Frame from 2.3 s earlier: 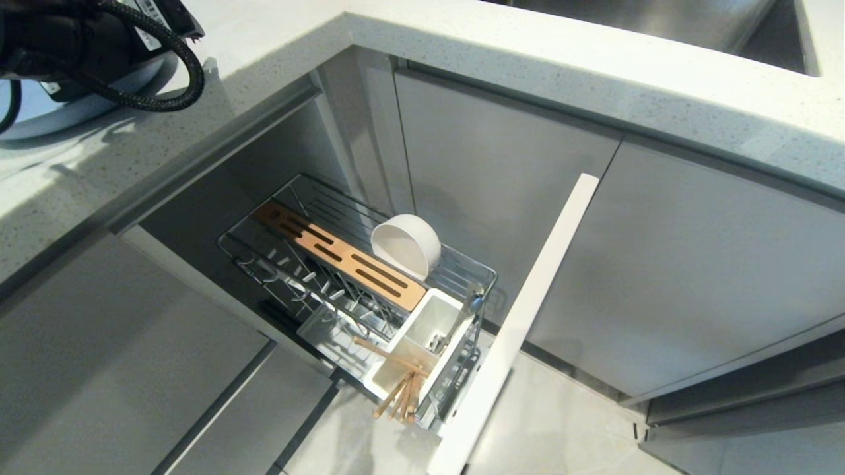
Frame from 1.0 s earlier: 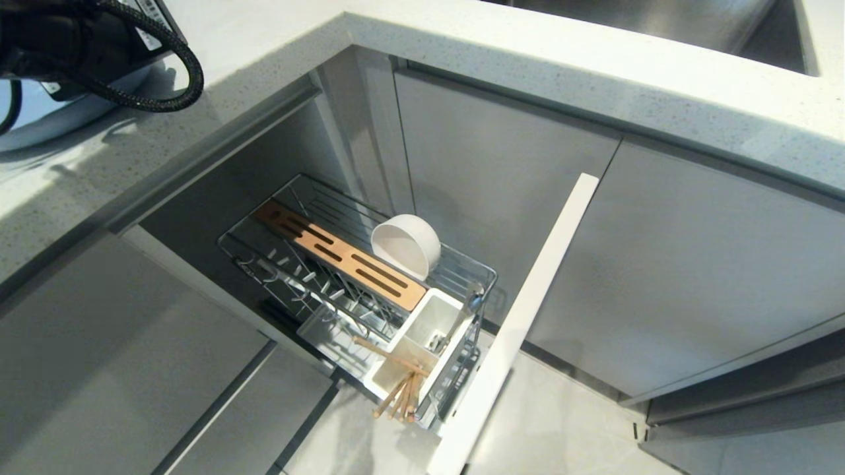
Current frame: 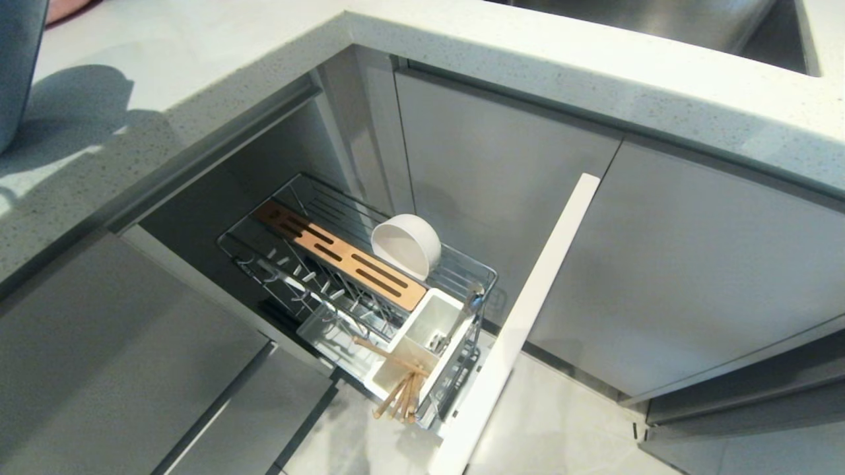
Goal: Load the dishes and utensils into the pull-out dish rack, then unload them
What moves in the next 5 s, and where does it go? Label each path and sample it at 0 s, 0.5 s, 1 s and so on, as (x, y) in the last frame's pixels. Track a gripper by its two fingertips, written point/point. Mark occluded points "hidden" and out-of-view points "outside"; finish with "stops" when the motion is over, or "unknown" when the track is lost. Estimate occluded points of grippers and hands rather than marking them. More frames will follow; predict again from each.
blue plate: (3, 47) (63, 18) (132, 8) (285, 22) (380, 73) (374, 151) (355, 205) (344, 240) (341, 252) (345, 254) (351, 260)
robot's left gripper: outside outside outside outside outside (373, 26)/(374, 23) (332, 104)/(332, 101) (320, 151)/(321, 149) (315, 167)/(315, 165) (318, 176)/(318, 174) (327, 185)/(327, 183)

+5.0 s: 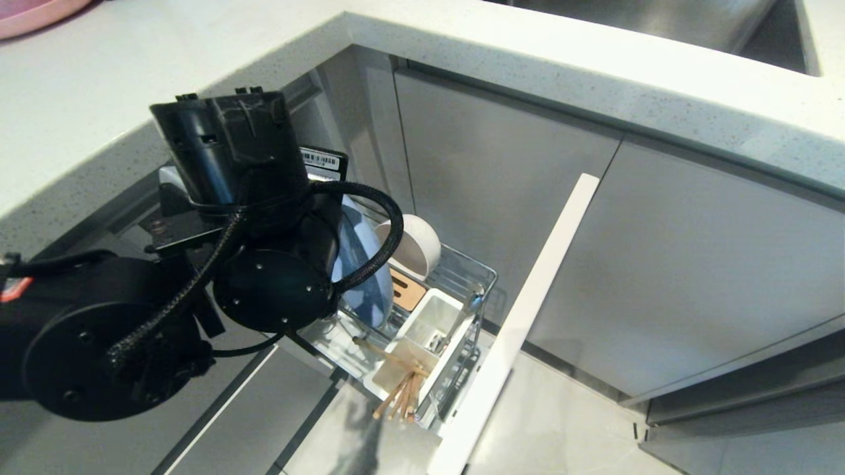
blue plate: (351, 260) (359, 264) (362, 267) (363, 267) (358, 272) (350, 280) (347, 280) stops
robot's left gripper: (327, 185)/(327, 183) (333, 195)/(333, 193) (335, 202)/(336, 200) (338, 209)/(339, 207) (338, 228)/(338, 227) (340, 238)/(340, 237) (337, 258)/(350, 228) (327, 266)/(353, 213) (304, 253)/(337, 185) (260, 173)/(263, 167) (85, 13)/(85, 11)

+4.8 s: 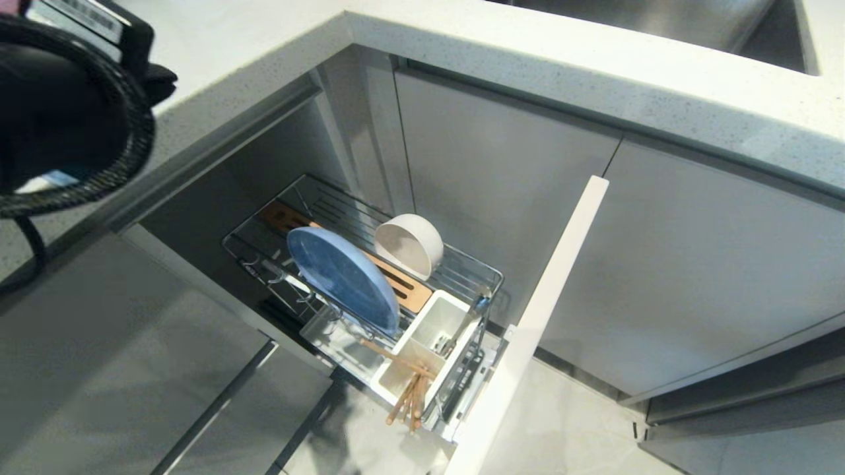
robot's left gripper: (168, 78)/(169, 77) outside outside outside outside outside outside outside outside outside outside

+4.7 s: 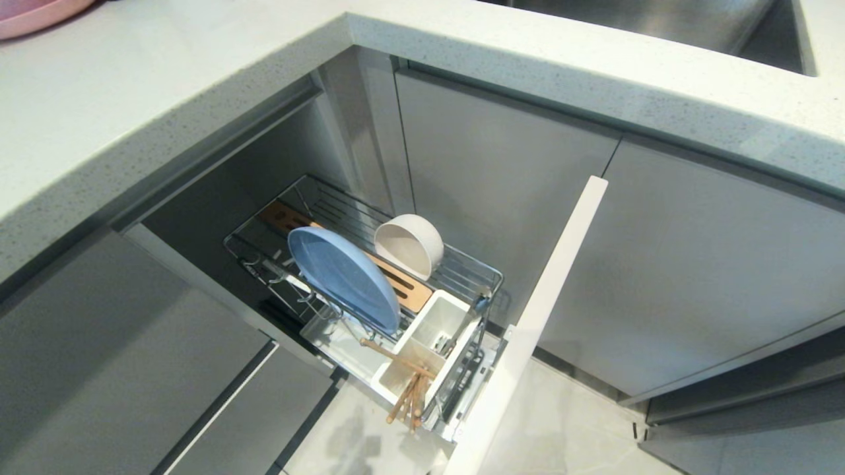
robot's left gripper: outside outside outside outside outside (157, 132)/(158, 130) (292, 231)/(293, 230) (319, 269)/(351, 251) (314, 283)/(374, 248) (323, 292)/(389, 253) (329, 292)/(389, 255)

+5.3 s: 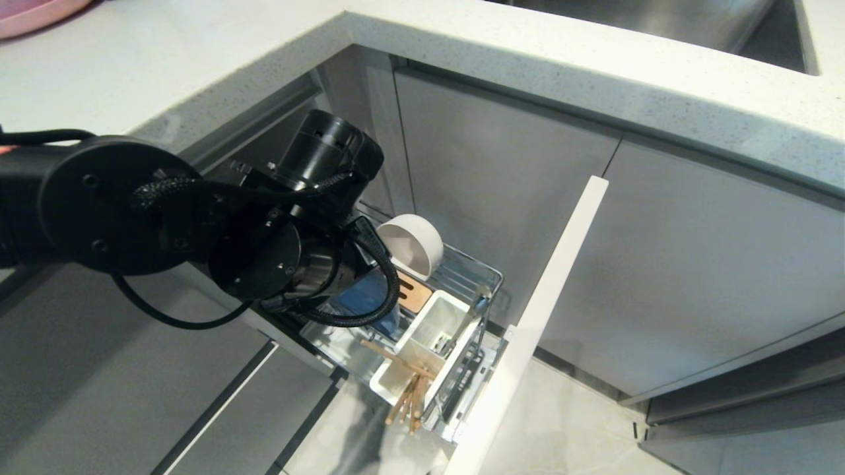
blue plate: (343, 281) (336, 272) (326, 261) (310, 228) (221, 152) (89, 78) (11, 46) hidden hidden hidden hidden
robot's left gripper: (343, 283)/(376, 263) (358, 273)/(364, 270) (353, 250)/(359, 246) (333, 207)/(340, 201) (217, 106)/(220, 94) outside outside outside outside outside outside

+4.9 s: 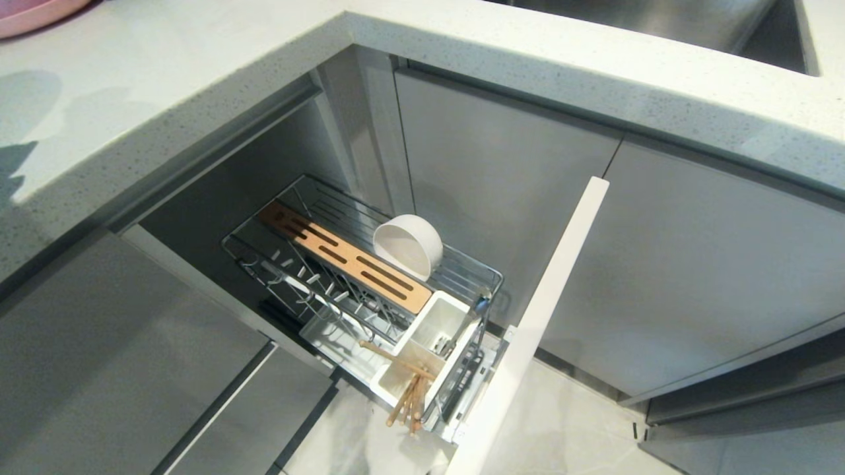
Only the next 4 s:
robot's left gripper: outside outside (5, 135)/(24, 140) outside/(53, 142) outside/(35, 70) outside (214, 93)/(214, 91) (335, 170)/(336, 169) (380, 232)/(393, 222)

